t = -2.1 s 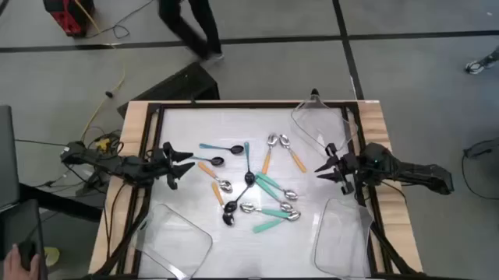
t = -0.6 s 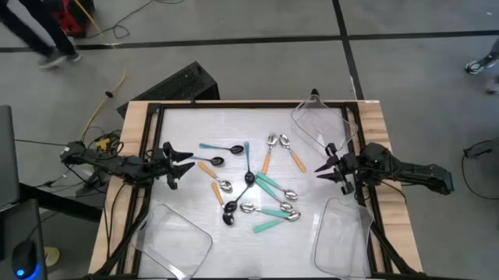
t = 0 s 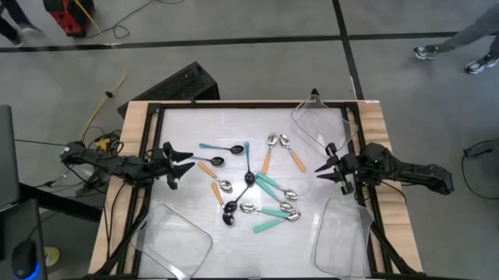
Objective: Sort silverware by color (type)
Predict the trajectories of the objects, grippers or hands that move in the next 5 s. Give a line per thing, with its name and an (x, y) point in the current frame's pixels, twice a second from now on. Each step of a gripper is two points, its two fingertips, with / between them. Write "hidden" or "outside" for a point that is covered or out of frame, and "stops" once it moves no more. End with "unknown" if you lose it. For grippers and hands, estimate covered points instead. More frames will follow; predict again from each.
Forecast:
robot's left gripper: (193, 155)/(195, 163) (192, 153)/(195, 161) (192, 152)/(194, 159) (192, 152)/(194, 160) (192, 152)/(193, 159) (191, 150)/(193, 157) (185, 143)/(187, 150) (183, 138)/(185, 148) (187, 137)/(190, 148) stops
robot's right gripper: (316, 177)/(314, 171) (317, 176)/(315, 170) (320, 174)/(317, 168) (322, 173)/(319, 167) (323, 162)/(321, 156) (319, 158)/(317, 153) (323, 145)/(322, 135) (305, 134)/(308, 123) (286, 143)/(289, 131) (286, 147)/(292, 137) (281, 165)/(287, 153)

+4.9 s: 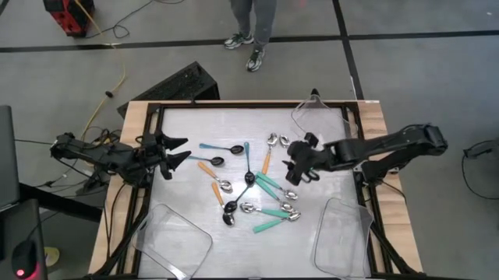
robot's right gripper: (282, 162)/(288, 151) (280, 167)/(289, 157) (286, 167)/(295, 158) (290, 163)/(298, 153) (290, 161)/(300, 150) (288, 159)/(298, 148) (284, 156)/(295, 146) (285, 158)/(295, 149) (287, 158)/(298, 150) (289, 159)/(299, 153) (292, 157)/(297, 155)

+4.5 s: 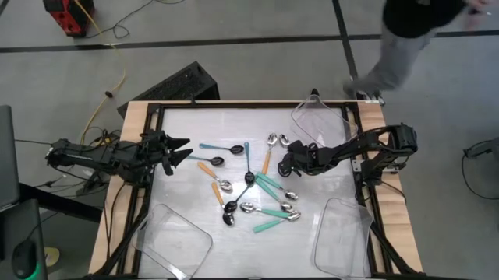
orange-handled spoon: (293, 153) (293, 153) (293, 153) (294, 145) (295, 137) (320, 122) (321, 122) (321, 125) (322, 128) stops
robot's right gripper: (289, 159)/(299, 153) (292, 157)/(297, 155) (290, 156)/(293, 154) (285, 155)/(288, 153) (291, 142)/(294, 140) (317, 125)/(321, 123) (319, 122)/(322, 119) (317, 126)/(320, 124) (318, 129)/(321, 127) stops

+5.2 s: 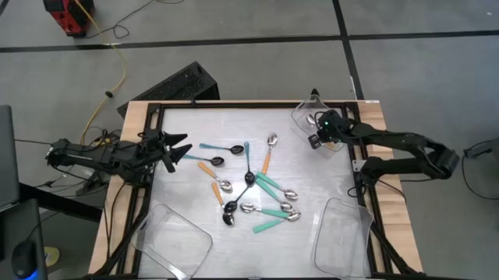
robot's left gripper: (188, 135)/(192, 144) (188, 135)/(192, 144) (189, 138)/(193, 148) (200, 147)/(206, 157) (205, 149)/(210, 161) (206, 150)/(209, 162) (206, 152)/(209, 164) (208, 152)/(210, 163) (207, 155)/(209, 163) (208, 161)/(208, 162) (214, 154)/(214, 154)
robot's right gripper: (317, 133)/(320, 131) (316, 134)/(321, 131) (312, 126)/(318, 122) (303, 126)/(307, 121) (300, 136)/(303, 130) stops

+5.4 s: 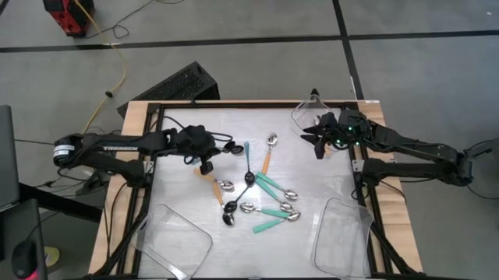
blue-handled black spoon: (214, 152) (205, 180) (195, 209) (180, 236) (174, 239) (176, 238) (181, 237) (184, 233) (191, 219) (200, 199) (207, 184)
robot's left gripper: (220, 152)/(220, 152) (217, 171)/(217, 171) (202, 210)/(202, 210) (186, 240)/(186, 240) (182, 237)/(182, 237) (183, 237)/(183, 237) (187, 237)/(187, 237) (188, 235)/(188, 235) (205, 212)/(205, 212) (208, 185)/(208, 185) (214, 181)/(214, 181)
robot's right gripper: (300, 136)/(303, 130) (300, 136)/(303, 130) (300, 136)/(303, 130) (300, 136)/(303, 130) (300, 136)/(303, 130) (300, 136)/(303, 131) (300, 137)/(303, 131) (297, 134)/(299, 128) (265, 153)/(266, 138) (234, 176)/(231, 155) (219, 190)/(214, 169)

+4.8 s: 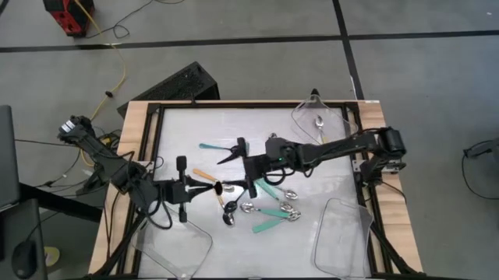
blue-handled black spoon: (205, 187) (210, 181) (212, 177) (212, 176) (212, 175) (212, 175) (217, 170) (221, 166) (229, 173) (220, 200) (198, 223)
robot's left gripper: (213, 184)/(213, 184) (216, 179)/(216, 179) (218, 175)/(218, 175) (218, 175)/(218, 175) (218, 175)/(218, 175) (218, 172)/(218, 172) (217, 169)/(217, 173) (216, 166)/(218, 173) (210, 157)/(213, 163) (210, 158)/(212, 165) (187, 142)/(189, 149)
robot's right gripper: (221, 184)/(217, 164) (219, 192)/(213, 171) (218, 192)/(213, 172) (217, 190)/(213, 172) (215, 182)/(214, 174) (215, 181)/(214, 174) (215, 180)/(214, 174) (215, 178)/(215, 176) (218, 182)/(218, 180) (217, 217)/(216, 215) (192, 233)/(191, 231)

